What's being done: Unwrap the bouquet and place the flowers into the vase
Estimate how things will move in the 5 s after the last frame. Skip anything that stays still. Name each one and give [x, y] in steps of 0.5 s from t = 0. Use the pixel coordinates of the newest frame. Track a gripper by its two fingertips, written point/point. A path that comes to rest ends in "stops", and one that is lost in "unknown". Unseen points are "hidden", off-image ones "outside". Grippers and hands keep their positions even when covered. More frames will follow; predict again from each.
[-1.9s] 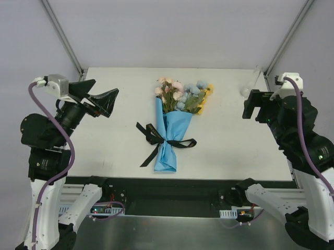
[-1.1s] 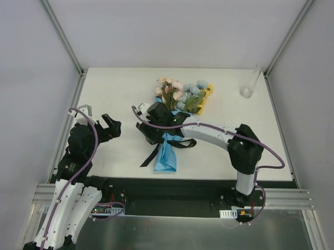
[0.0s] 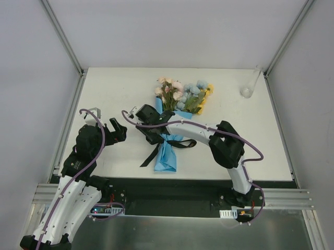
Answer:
black ribbon: [161, 141] [161, 141] [161, 141] [161, 141] [161, 141] [161, 141] [158, 137] [157, 137] [157, 137] [156, 133] [157, 128]
blue wrapping paper: [170, 134] [170, 134] [170, 134] [170, 134] [170, 134] [170, 134] [162, 131] [163, 132] stops
robot's left gripper: [107, 131]/[125, 128] [108, 131]/[126, 128] [108, 131]/[126, 128] [109, 131]/[126, 128] [109, 130]/[127, 127] [110, 130]/[127, 127] [115, 130]/[130, 129] [146, 143]/[151, 143] [152, 150]/[154, 150] [151, 152]/[153, 152] [151, 152]/[152, 151]
robot's right gripper: [149, 137]/[152, 133] [150, 135]/[151, 133] [155, 138]/[157, 134] [153, 140]/[156, 136] [153, 140]/[156, 137] [154, 138]/[155, 138] [153, 131]/[153, 131] [155, 131]/[155, 131] [153, 128]/[153, 128] [152, 107]/[152, 107] [159, 85]/[159, 85]

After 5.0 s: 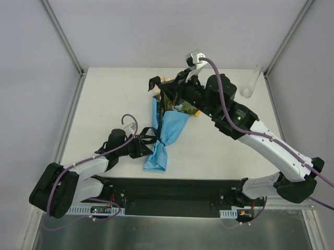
black ribbon: [157, 128] [154, 128] [140, 139] [137, 140] [136, 140] [136, 140] [137, 139] [137, 139] [137, 139] [138, 137] [139, 137]
blue wrapping paper: [165, 133] [165, 133] [165, 133] [165, 133] [165, 133] [165, 133] [165, 132] [165, 132] [165, 132] [167, 130] [172, 133]
robot's left gripper: [151, 152]/[152, 151] [144, 148]/[151, 147] [125, 135]/[139, 134] [133, 142]/[142, 140] [144, 147]/[150, 146] [148, 152]/[153, 151] [150, 154]/[153, 153] [150, 154]/[152, 153] [151, 154]/[153, 153] [150, 153]/[154, 152] [144, 142]/[154, 141]
robot's right gripper: [159, 85]/[159, 85] [147, 86]/[147, 86] [124, 115]/[131, 113] [162, 133]/[165, 132] [158, 137]/[161, 136] [157, 139]/[159, 138] [159, 137]/[162, 135] [159, 135]/[163, 133] [160, 136]/[161, 136] [162, 131]/[162, 131] [169, 138]/[171, 137]

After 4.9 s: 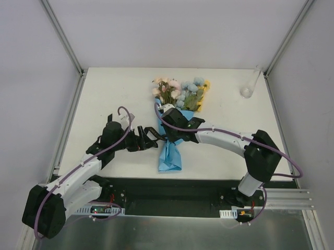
robot's left gripper: [144, 144]/[155, 143] [139, 143]/[150, 139] [124, 148]/[135, 138] [120, 143]/[129, 136] [128, 148]/[139, 143] [129, 143]/[134, 141] [146, 141]/[151, 140] [169, 150]/[172, 150] [167, 157]/[168, 157] [167, 149]/[170, 149] [168, 151]/[168, 151]
robot's right gripper: [169, 137]/[170, 136] [157, 134]/[164, 130] [147, 142]/[153, 137] [143, 148]/[144, 148] [144, 142]/[146, 140] [147, 155]/[152, 149] [168, 138]/[170, 136] [172, 149]/[173, 148] [176, 144]/[177, 144] [173, 140]/[174, 140] [174, 145]/[175, 144]

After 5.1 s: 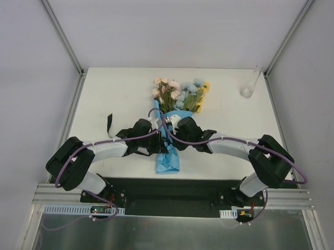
robot's left gripper: [168, 151]/[168, 151] [169, 145]/[171, 146] [168, 152]/[169, 152] [168, 152]/[169, 152] [168, 152]/[168, 152] [168, 152]/[168, 152] [168, 152]/[168, 152] [167, 154]/[167, 154] [163, 145]/[168, 146] [168, 148]/[169, 148] [175, 155]/[175, 155]
robot's right gripper: [173, 145]/[174, 144] [172, 143]/[173, 142] [169, 143]/[170, 142] [169, 144]/[170, 143] [167, 144]/[169, 142] [169, 142]/[169, 142] [174, 139]/[174, 139] [178, 133]/[178, 133] [185, 141]/[185, 141] [177, 145]/[181, 143] [174, 148]/[176, 146]

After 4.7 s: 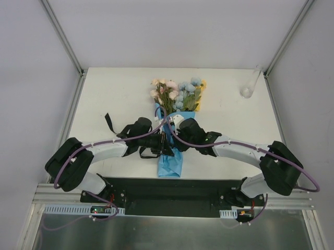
black ribbon: [145, 143] [145, 143] [145, 143] [145, 143] [156, 139] [176, 134] [196, 128] [230, 133] [256, 143] [228, 151] [244, 137]
robot's left gripper: [174, 154]/[174, 154] [175, 155]/[175, 155] [174, 155]/[174, 155] [173, 156]/[173, 156] [171, 155]/[171, 155] [171, 155]/[171, 155] [169, 154]/[169, 154] [166, 153]/[167, 153] [164, 152]/[164, 152] [163, 141]/[163, 141] [161, 140]/[161, 140]
robot's right gripper: [174, 146]/[176, 144] [175, 146]/[177, 145] [174, 144]/[175, 144] [174, 146]/[175, 145] [180, 141]/[180, 141] [188, 134]/[188, 134] [218, 111]/[218, 111] [280, 109]/[280, 109] [307, 124]/[307, 124] [213, 140]/[213, 140] [271, 103]/[271, 103]

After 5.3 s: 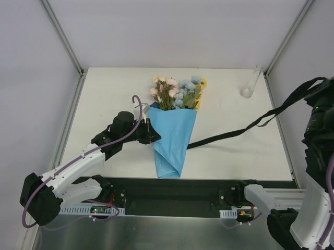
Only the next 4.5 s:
black ribbon: [269, 115] [282, 137] [257, 149] [248, 152] [248, 157] [250, 157] [256, 158] stops
blue wrapping paper: [172, 136] [172, 137] [173, 137] [174, 138] [181, 141] [184, 143] [188, 144] stops
robot's left gripper: [161, 136]/[161, 136] [160, 128]/[160, 128] [160, 135]/[161, 135] [154, 147]/[155, 148] [151, 145]/[153, 146] [153, 143]/[155, 145] [155, 141]/[157, 142] [150, 134]/[160, 139] [149, 129]/[159, 136] [117, 108]/[132, 116]
robot's right gripper: [327, 79]/[327, 79] outside [253, 111]/[253, 111] [265, 147]/[265, 147] [231, 140]/[237, 143] [219, 151]/[219, 151] [243, 153]/[244, 154] [219, 125]/[232, 131] [185, 139]/[196, 140] [133, 139]/[142, 135]

